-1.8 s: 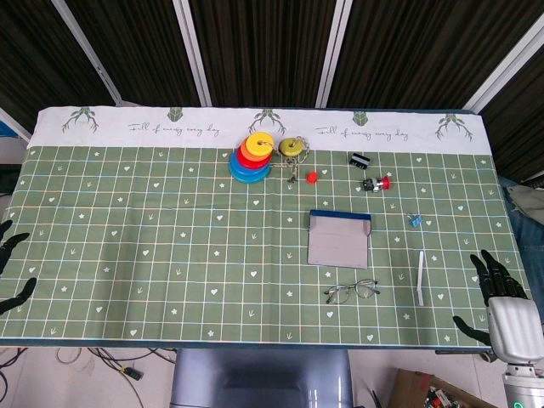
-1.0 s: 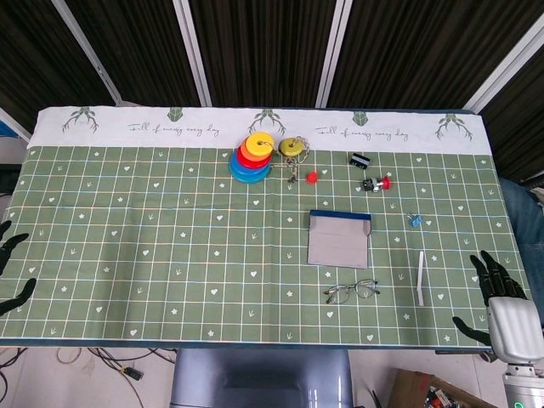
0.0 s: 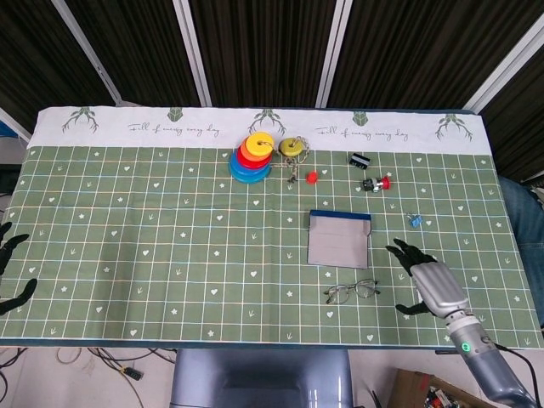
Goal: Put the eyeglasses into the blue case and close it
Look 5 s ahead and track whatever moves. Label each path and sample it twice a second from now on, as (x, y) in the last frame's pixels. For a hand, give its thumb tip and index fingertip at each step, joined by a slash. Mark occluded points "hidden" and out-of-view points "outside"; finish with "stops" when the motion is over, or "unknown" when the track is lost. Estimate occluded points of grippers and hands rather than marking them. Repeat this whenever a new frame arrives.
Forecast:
right robot hand: (396, 307)/(387, 247) (354, 298)/(345, 263) (355, 294)/(350, 270) (355, 290)/(354, 276) (355, 289)/(355, 279) (354, 289)/(354, 281) (354, 289)/(354, 283) (354, 289)/(354, 284) (353, 289)/(354, 285) (353, 289)/(354, 285) (354, 283)/(354, 280)

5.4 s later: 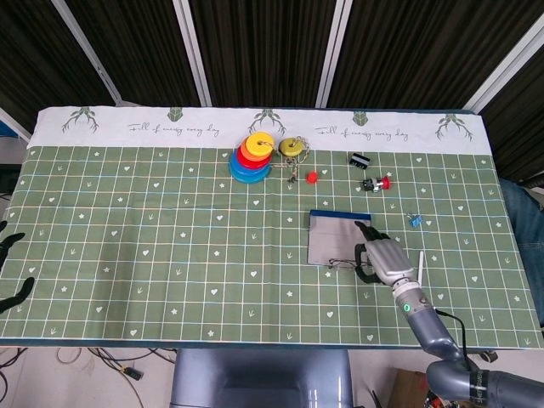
wire-frame eyeglasses: (354, 265) (350, 233) (343, 228) (337, 227) (336, 227) (337, 228) (337, 229) (337, 229) (337, 229) (338, 228) (342, 225)
right robot hand: (357, 268)/(358, 263) (353, 236)/(354, 232) (345, 233)/(347, 229) (337, 230)/(339, 226) (337, 229)/(337, 224) (342, 238)/(340, 208) (346, 249)/(339, 207) (345, 256)/(333, 227) (342, 254)/(331, 228) (346, 251)/(334, 226) (350, 247)/(339, 223)

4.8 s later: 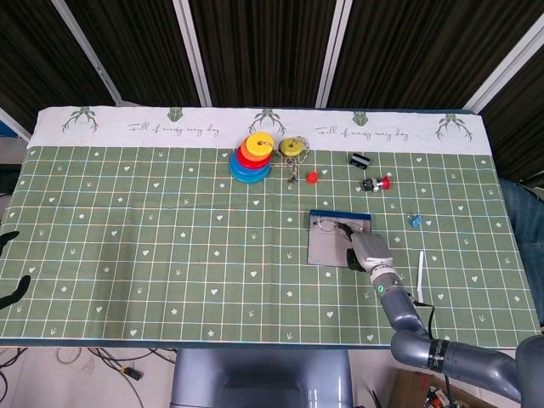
right robot hand: (349, 250)/(337, 224) (350, 246)/(339, 222) (349, 244)/(340, 220) (345, 267)/(338, 223) (343, 277)/(335, 246) (339, 275)/(333, 241) (339, 269)/(334, 243) (339, 270)/(335, 244) (340, 269)/(336, 242) (341, 264)/(336, 244) (342, 259)/(336, 244)

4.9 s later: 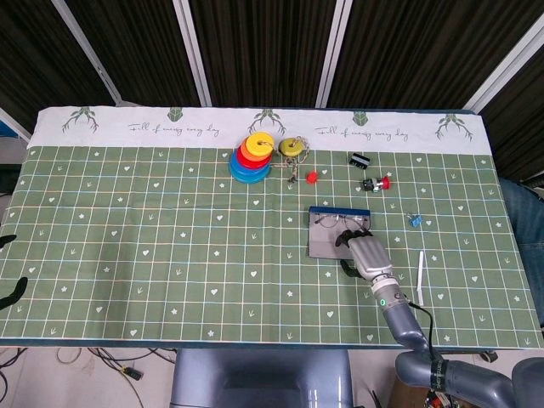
wire-frame eyeglasses: (342, 222) (342, 220) (342, 219) (342, 219) (342, 219) (340, 222) (339, 242) (338, 247) hidden hidden hidden
blue folding glasses case: (339, 234) (339, 227) (338, 225) (338, 223) (338, 223) (337, 225) (337, 242) (337, 247) (339, 244) (343, 242) (344, 242)
right robot hand: (343, 261)/(337, 246) (342, 250)/(335, 239) (336, 245)/(333, 231) (334, 239)/(332, 232) (334, 241)/(334, 236) (333, 244)/(335, 240) (339, 258)/(340, 253) (336, 256)/(337, 250) (339, 246)/(339, 237) (346, 240)/(339, 221) (355, 243)/(347, 201)

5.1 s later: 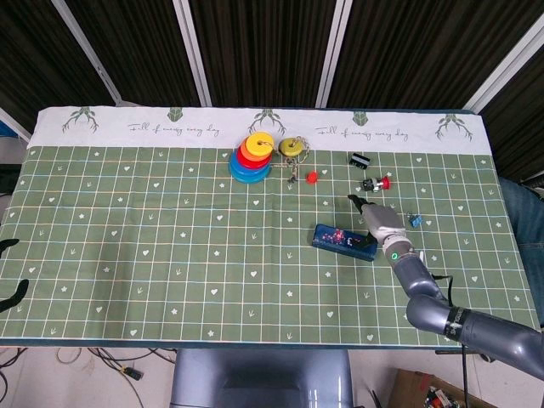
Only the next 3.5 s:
right robot hand: (357, 244)/(348, 196) (346, 258)/(341, 224) (346, 254)/(342, 229) (348, 254)/(343, 228) (353, 260)/(349, 214) (376, 274)/(378, 217) (421, 311)/(435, 252) (437, 315)/(456, 255)

